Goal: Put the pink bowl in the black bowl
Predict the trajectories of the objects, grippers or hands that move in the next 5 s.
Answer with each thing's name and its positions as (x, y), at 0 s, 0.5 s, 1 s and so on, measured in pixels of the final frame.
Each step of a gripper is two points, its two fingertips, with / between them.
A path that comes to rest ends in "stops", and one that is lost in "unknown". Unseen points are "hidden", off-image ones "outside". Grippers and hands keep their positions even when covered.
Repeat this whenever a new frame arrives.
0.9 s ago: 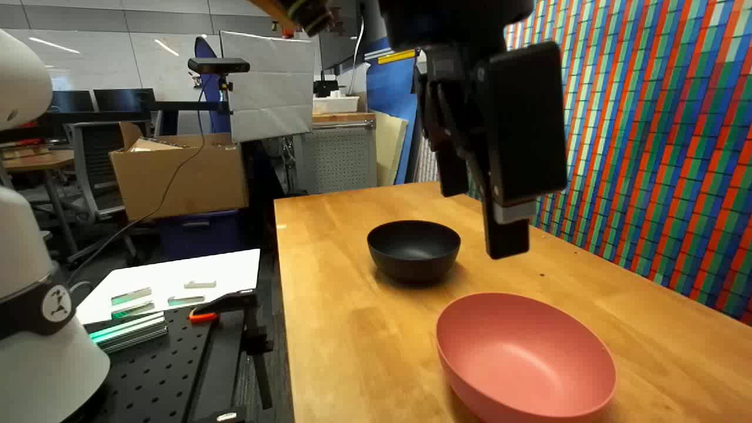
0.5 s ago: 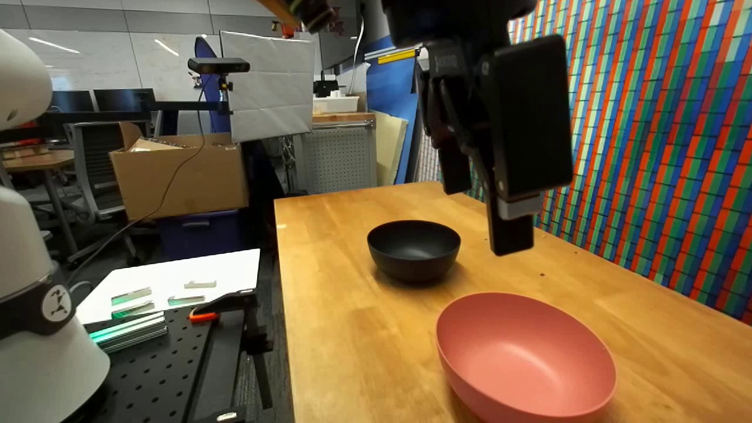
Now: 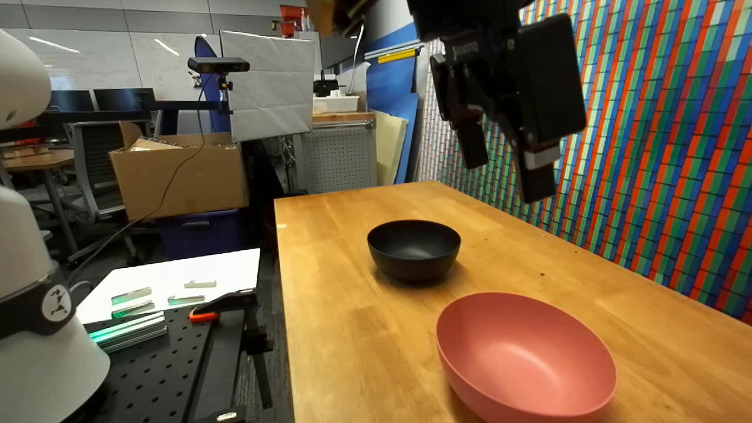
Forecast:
pink bowl: (526, 360) (526, 360) (526, 360) (526, 360) (526, 360) (530, 354) (519, 320) (483, 255) (455, 214) (431, 218) (421, 225)
gripper: (537, 200)/(478, 171) (519, 219)/(474, 197) (513, 303)/(473, 270) (501, 324)/(465, 289) (481, 336)/(462, 315) (480, 326)/(477, 323) (476, 286)/(474, 284) (441, 236)/(439, 235) (420, 197)/(418, 197) (393, 208)/(391, 208) (386, 214)/(384, 214)

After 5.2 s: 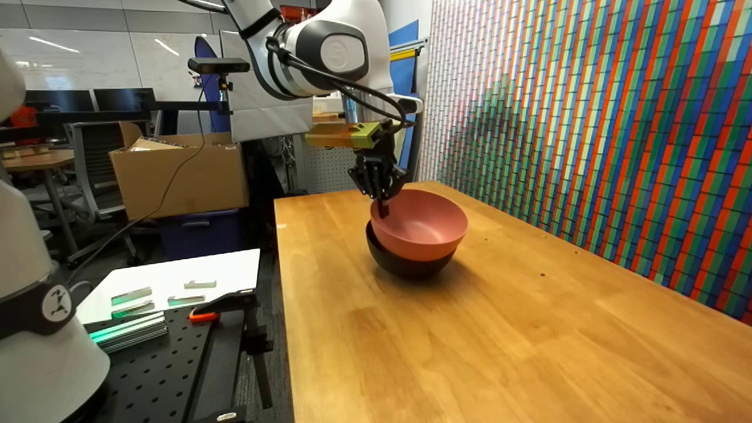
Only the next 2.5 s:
gripper: (384, 216)/(382, 216) (382, 217)/(370, 215) (404, 200)/(372, 197) (437, 161)/(398, 163) (499, 137)/(453, 139) (522, 109)/(475, 111)

